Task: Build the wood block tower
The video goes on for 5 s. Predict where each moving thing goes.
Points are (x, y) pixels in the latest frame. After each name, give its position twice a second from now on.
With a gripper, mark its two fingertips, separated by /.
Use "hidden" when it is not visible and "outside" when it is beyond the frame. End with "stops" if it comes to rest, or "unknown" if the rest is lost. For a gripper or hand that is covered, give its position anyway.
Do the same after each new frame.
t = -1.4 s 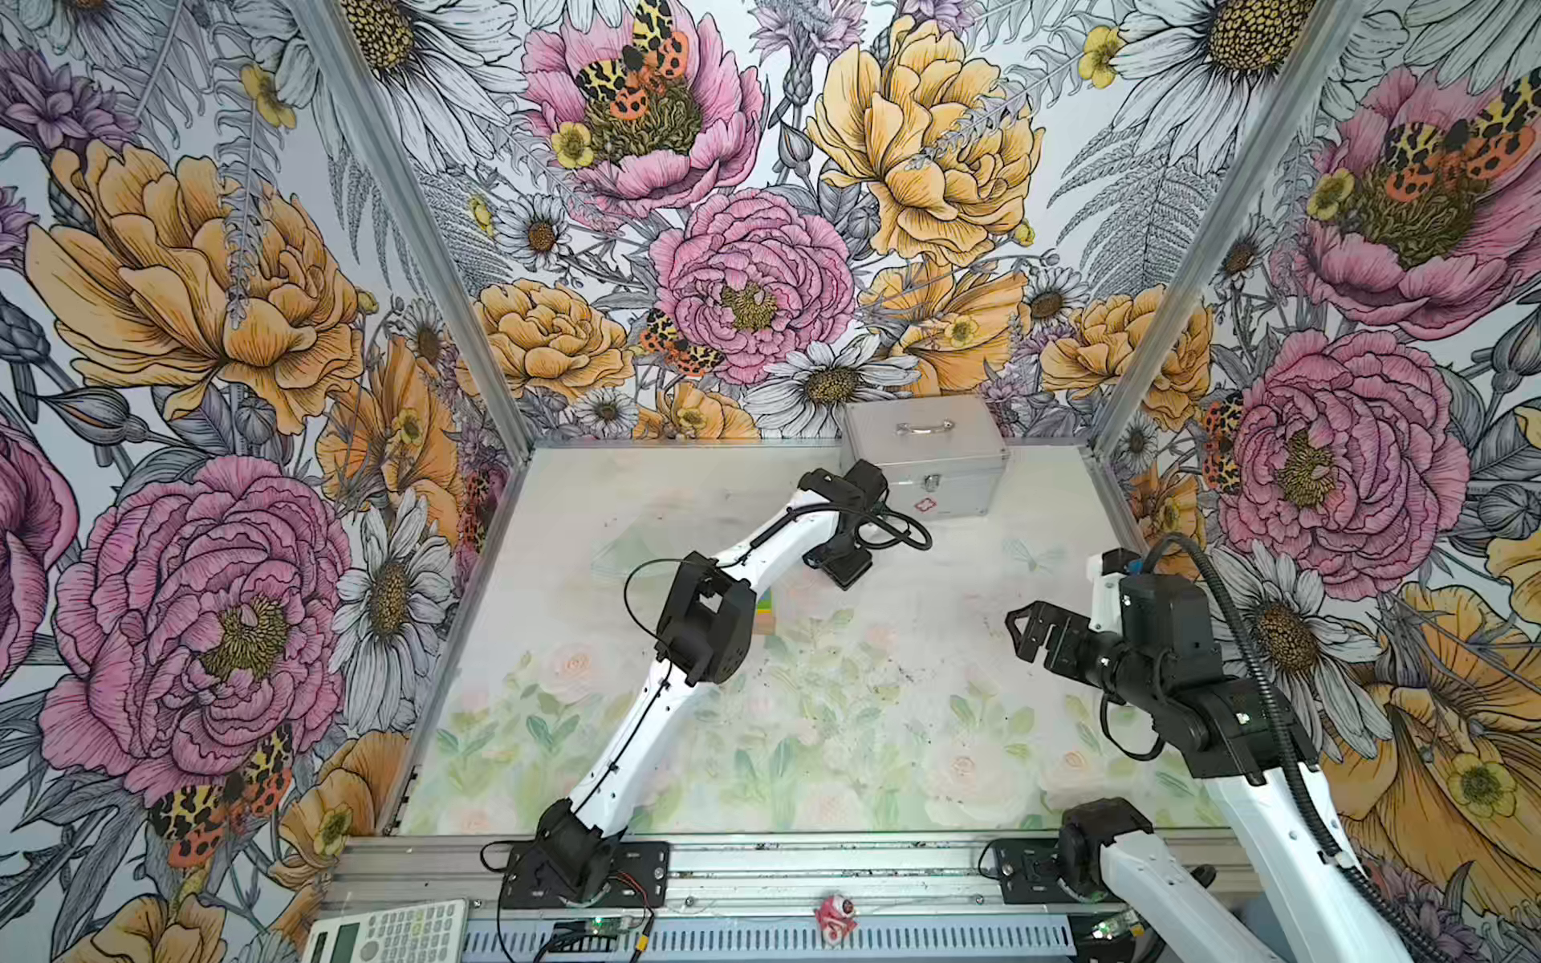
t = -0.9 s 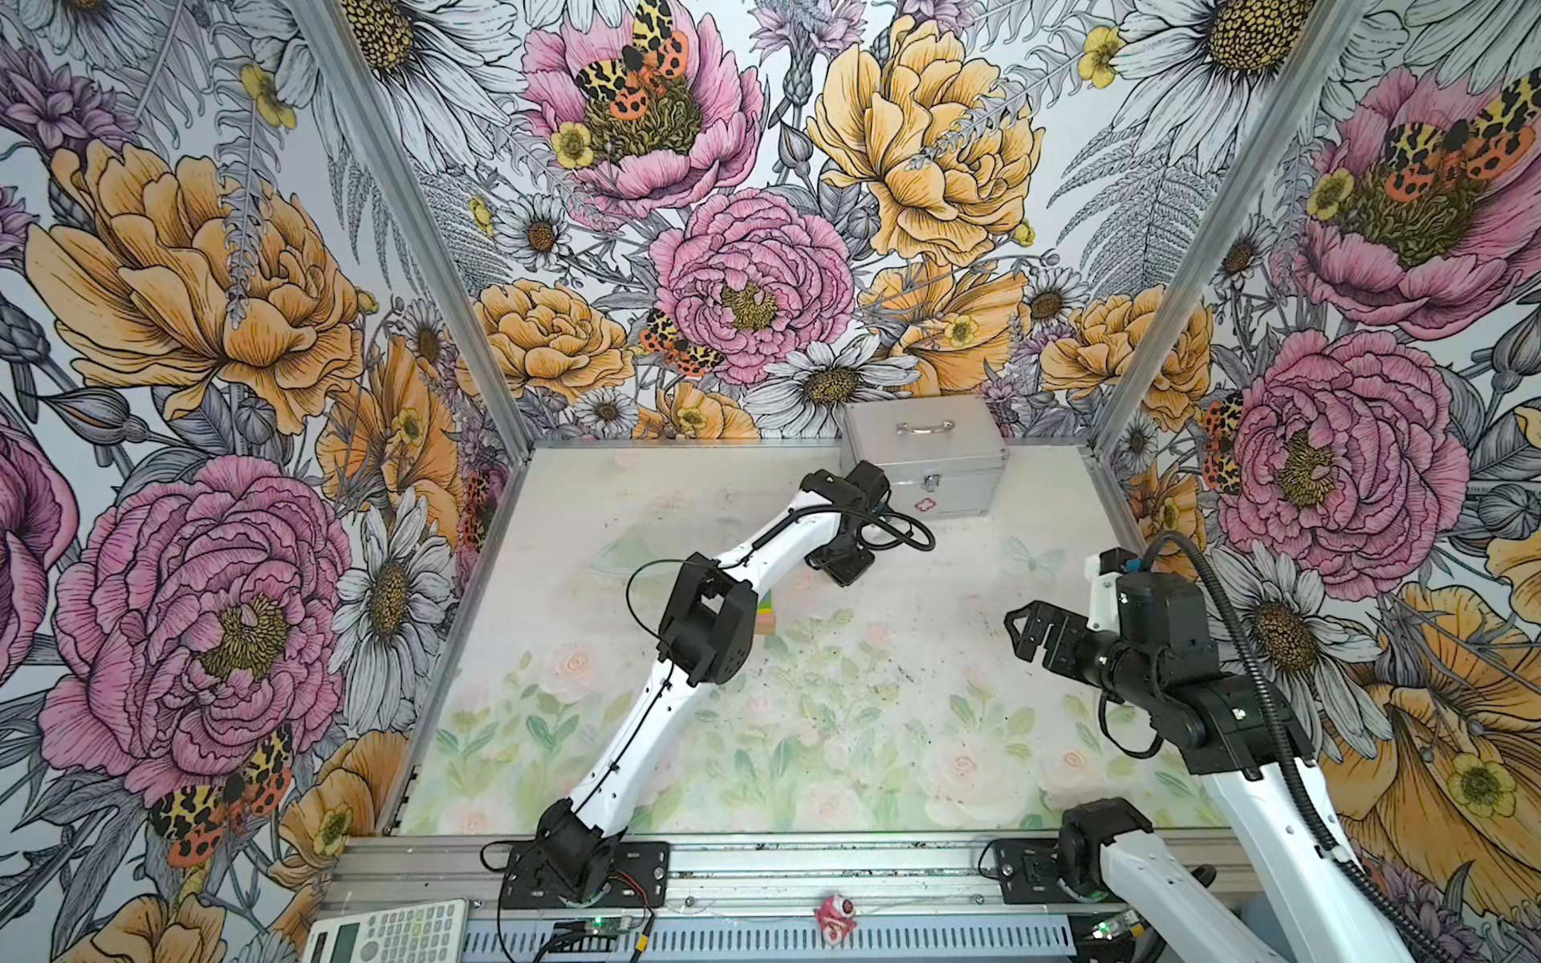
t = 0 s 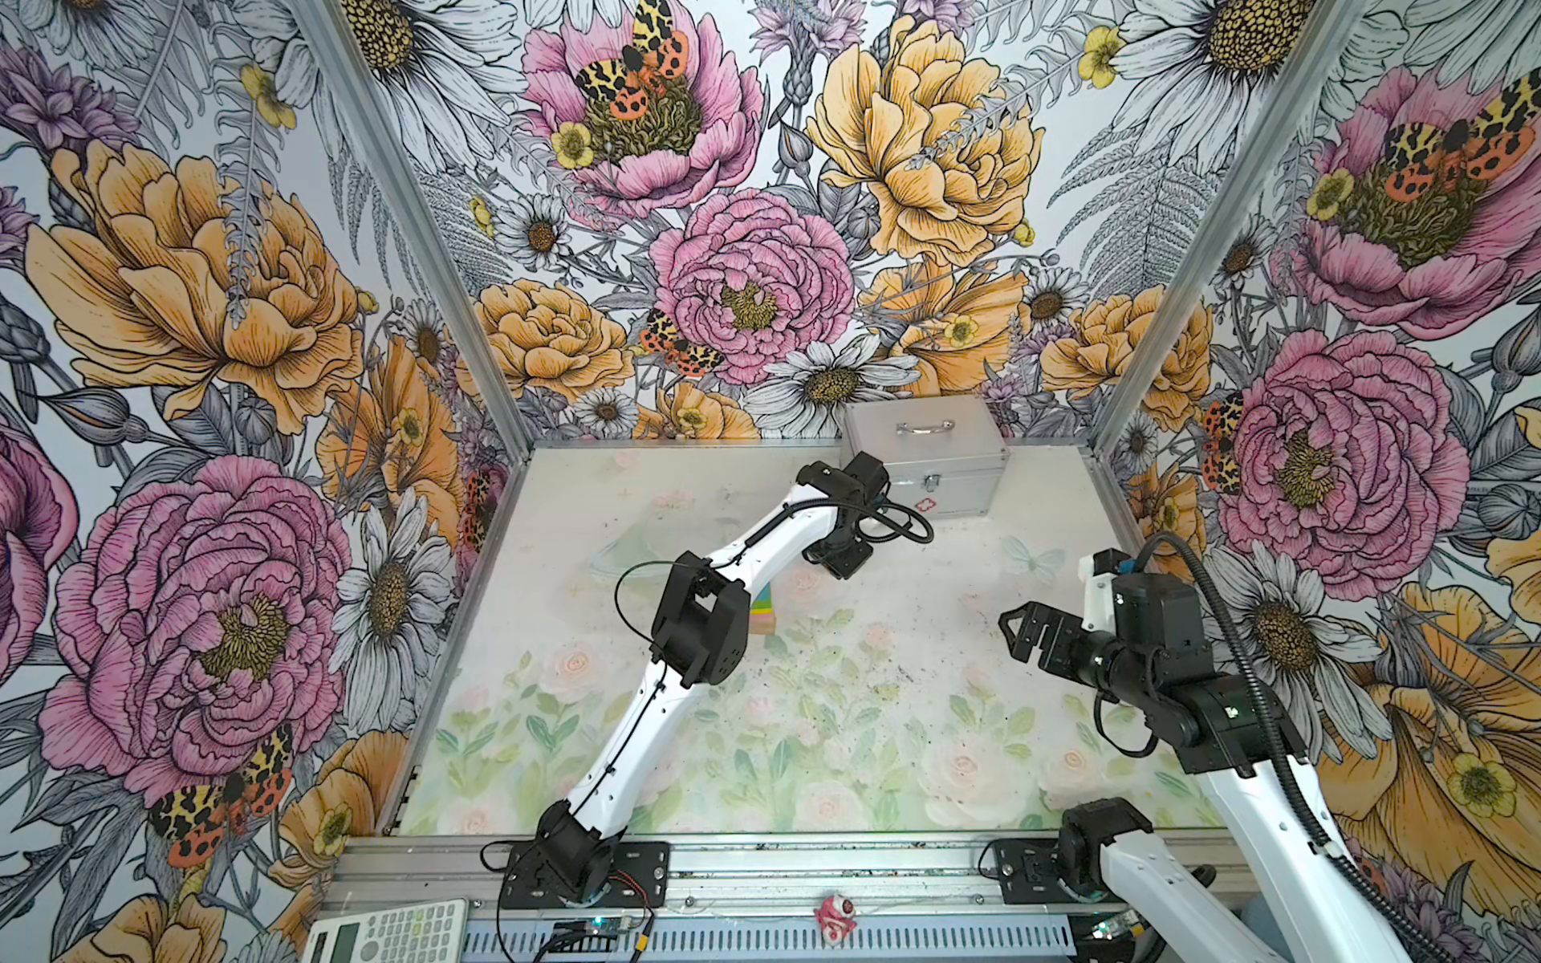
left gripper: (826, 556)/(840, 568) (797, 559)/(813, 567) (768, 561)/(786, 567) (739, 563)/(758, 566) (739, 565)/(758, 566) stops
right gripper: (997, 619)/(1011, 657) (974, 614)/(993, 652) (952, 609)/(974, 648) (929, 604)/(956, 643) (915, 594)/(938, 631) stops

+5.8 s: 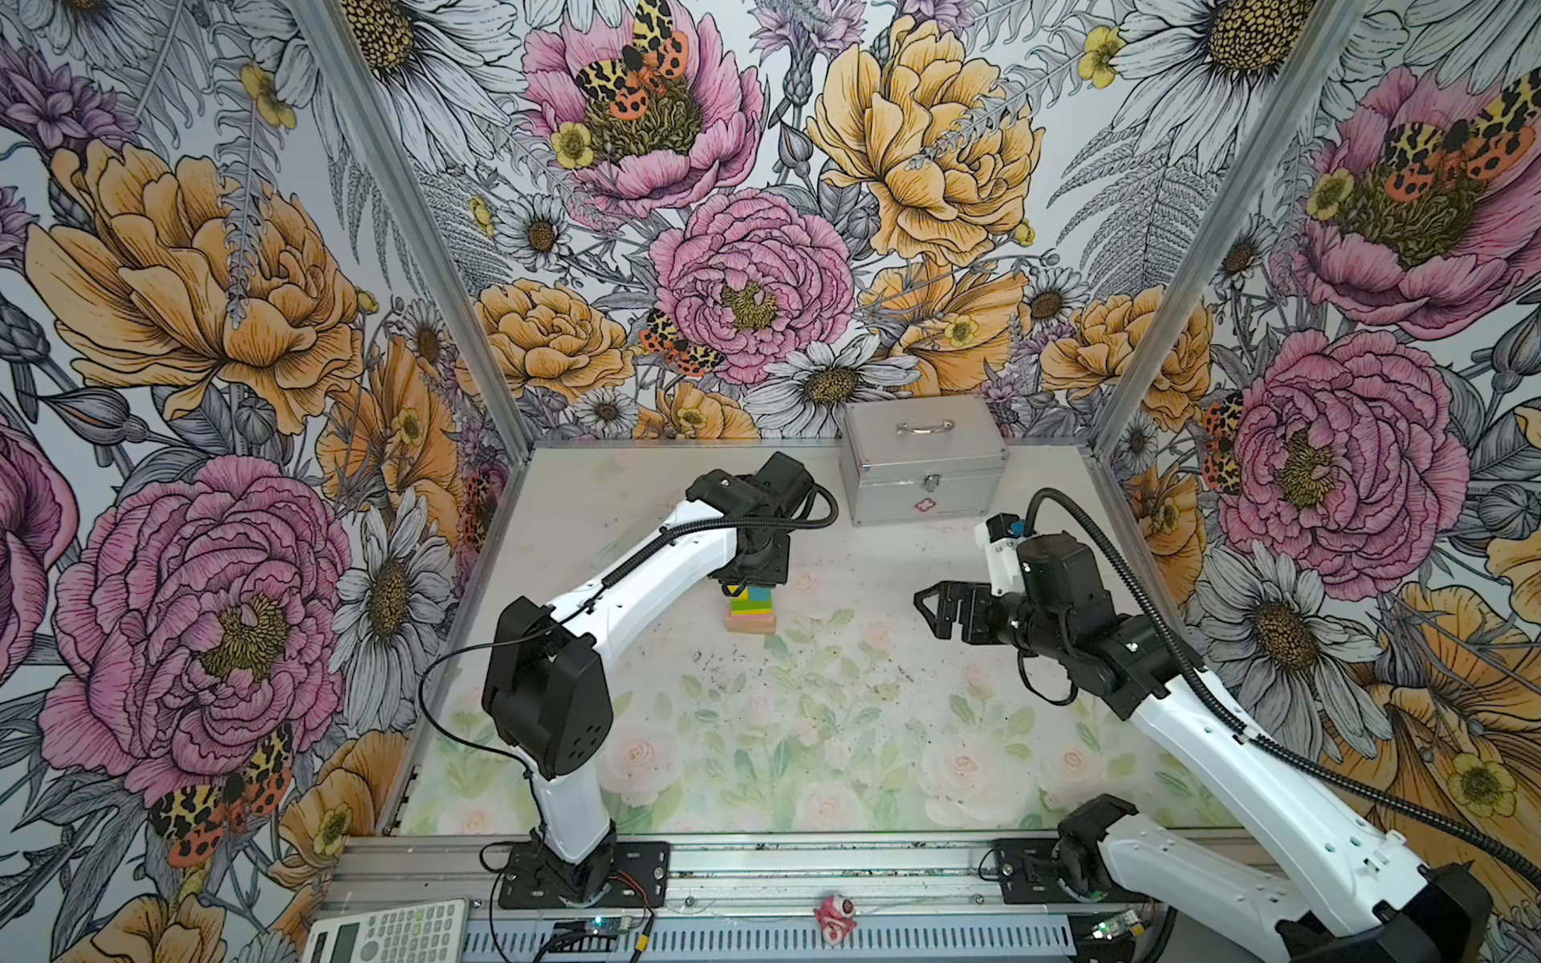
left gripper: (744, 575)/(763, 575) (742, 578)/(763, 578) (740, 573)/(769, 573) (742, 566)/(775, 566) (719, 600)/(755, 600) (719, 605)/(754, 605) (726, 599)/(760, 599) (733, 593)/(767, 593) (737, 592)/(770, 592) (737, 592)/(770, 592) (715, 587)/(762, 579)

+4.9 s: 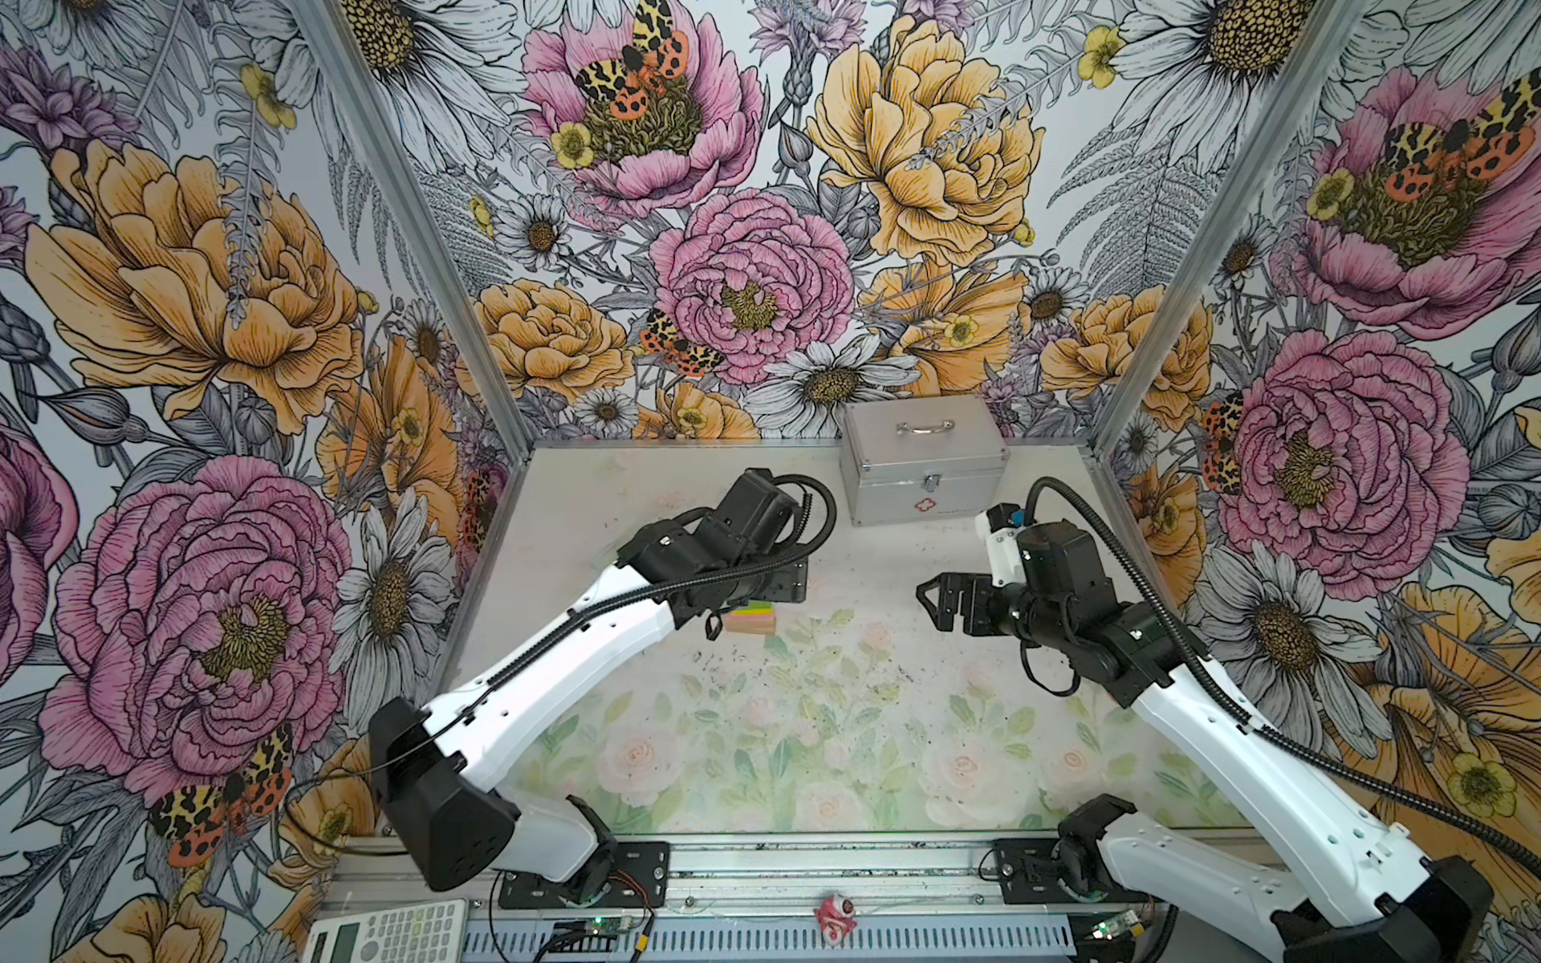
left gripper: (751, 583)/(787, 583) (571, 603)/(663, 563) (530, 607)/(623, 563) (525, 607)/(605, 568) (521, 603)/(594, 567) (518, 596)/(589, 560) (544, 575)/(609, 550) (566, 562)/(630, 545) stops
right gripper: (915, 587)/(939, 628) (979, 551)/(977, 592) (996, 552)/(989, 589) (1000, 562)/(995, 595) stops

